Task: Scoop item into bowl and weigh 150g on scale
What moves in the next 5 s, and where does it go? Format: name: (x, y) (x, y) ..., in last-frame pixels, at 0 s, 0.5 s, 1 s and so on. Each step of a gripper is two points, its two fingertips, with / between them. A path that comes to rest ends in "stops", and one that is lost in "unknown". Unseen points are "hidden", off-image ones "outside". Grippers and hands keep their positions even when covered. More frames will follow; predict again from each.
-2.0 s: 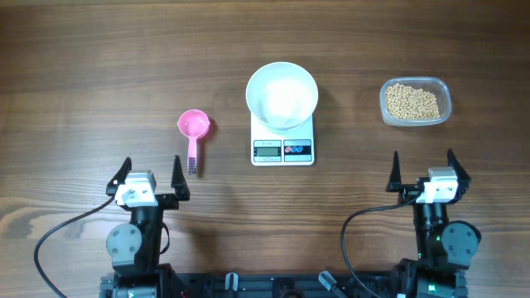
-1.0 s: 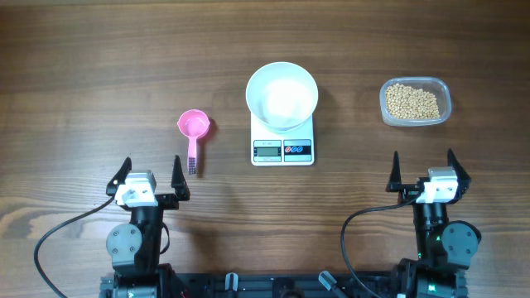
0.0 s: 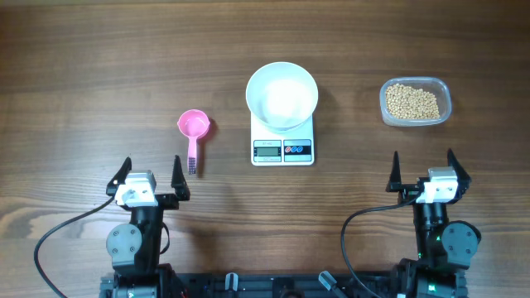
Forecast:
robot's left gripper: (131, 159)/(176, 157) (180, 153)/(218, 177) (177, 153)/(218, 192) (187, 120)/(218, 133) (189, 136)/(217, 131) (149, 152)/(191, 135) (145, 158)/(187, 141) (153, 151)/(190, 132) (149, 159)/(180, 138) stops

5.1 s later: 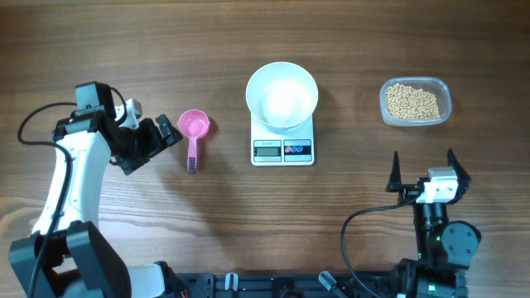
robot's left gripper: (151, 157)/(181, 137) (152, 160)/(183, 140) (154, 160)/(184, 139) (154, 160)/(184, 139) (153, 158)/(183, 137) (154, 160)/(184, 139) (155, 160)/(186, 140) (167, 154)/(198, 137) (168, 153)/(197, 138) (173, 154)/(201, 139) (175, 146)/(200, 134)
robot's right gripper: (397, 153)/(447, 150) (361, 171)/(398, 148) (364, 203)/(406, 158) (374, 154)/(417, 116) (366, 142)/(384, 106) (377, 117)/(399, 100) (372, 115)/(408, 107) (305, 121)/(343, 111) (289, 114)/(327, 113) (287, 97)/(322, 99) (285, 99)/(321, 101)

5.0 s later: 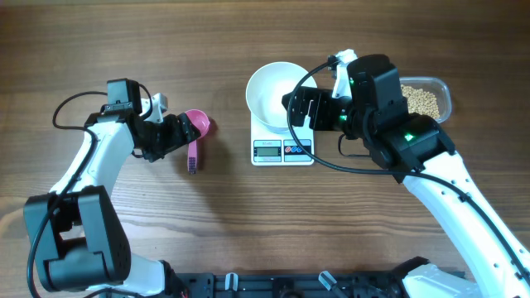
pink measuring scoop: (193, 134) (193, 134) (193, 134) (192, 133) (188, 135) (186, 136) (185, 137) (183, 125) (185, 65) (205, 23) (248, 12)
robot's left gripper: (175, 146)/(200, 134) (182, 150)/(205, 138) (188, 150)/(203, 142) (192, 148)/(200, 145) (194, 148)/(199, 146) (191, 153)/(205, 145) (195, 152)/(202, 148) (199, 150)/(199, 150) (210, 97)/(210, 97) (235, 25)/(235, 25) (273, 26)/(273, 26)
robot's right gripper: (285, 99)/(321, 101) (285, 99)/(321, 101) (284, 99)/(321, 101) (284, 99)/(321, 102) (284, 99)/(321, 102) (284, 99)/(321, 102) (284, 101)/(322, 103) (285, 101)/(322, 103) (278, 101)/(304, 104) (265, 71)/(287, 89) (273, 43)/(281, 62)

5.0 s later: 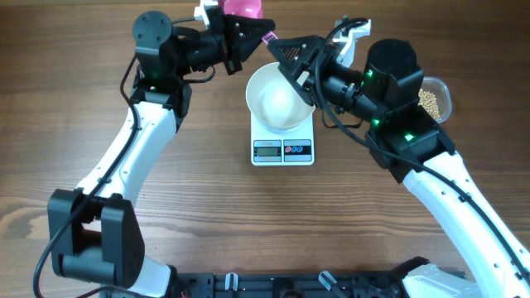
pink measuring scoop: (248, 12) (252, 10) (262, 14) (272, 18) stops
robot's left gripper: (273, 26)/(273, 26) (277, 23)/(277, 23) (296, 32)/(296, 32) (298, 32)/(298, 32) stops
robot's right gripper: (272, 44)/(281, 63) (283, 33)/(287, 52) (287, 34)/(289, 46) (288, 40)/(289, 47) (289, 39)/(292, 47) (292, 39)/(294, 45) (290, 41)/(292, 47) stops

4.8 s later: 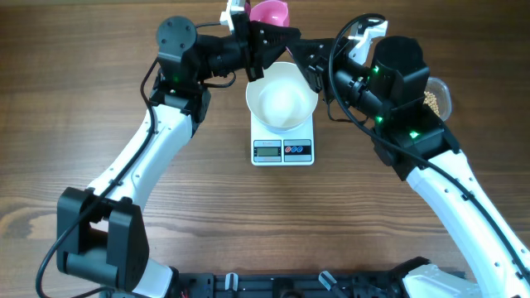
pink measuring scoop: (273, 21) (273, 21) (273, 21) (274, 20) (274, 20) (275, 20) (283, 18) (308, 19) (341, 29) (377, 38) (413, 46)
robot's left gripper: (299, 36)/(299, 36) (299, 36)/(299, 36) (299, 36)/(299, 36) (299, 36)/(299, 36) (299, 37)/(299, 36) (300, 54)/(300, 22) (293, 60)/(296, 26) (273, 31)/(273, 7) (235, 39)/(240, 18) (180, 82)/(214, 66) (205, 129)/(241, 123)
robot's right gripper: (291, 43)/(291, 47) (290, 45)/(290, 48) (289, 46)/(290, 48) (289, 46)/(290, 48) (289, 47)/(290, 47) (289, 47)/(289, 48) (296, 48)/(297, 48) (312, 40)/(312, 41) (362, 44)/(362, 44) (406, 68)/(407, 68) (416, 70)/(416, 70)

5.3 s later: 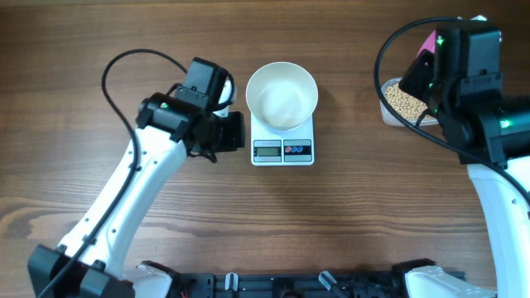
pink measuring scoop: (435, 51) (440, 70) (445, 78) (449, 70) (454, 62) (458, 56) stops
robot's left gripper: (239, 139)/(239, 139) (263, 145)/(263, 145) (270, 148)/(270, 148) (286, 156)/(286, 156) (292, 155)/(292, 155) (290, 141)/(290, 141) (293, 134)/(293, 134) (298, 165)/(298, 165) (291, 150)/(291, 150) stops
robot's right gripper: (429, 68)/(430, 69) (441, 87)/(441, 87) (440, 94)/(440, 94) (447, 88)/(448, 88) (450, 77)/(450, 77) (455, 71)/(455, 71) stops

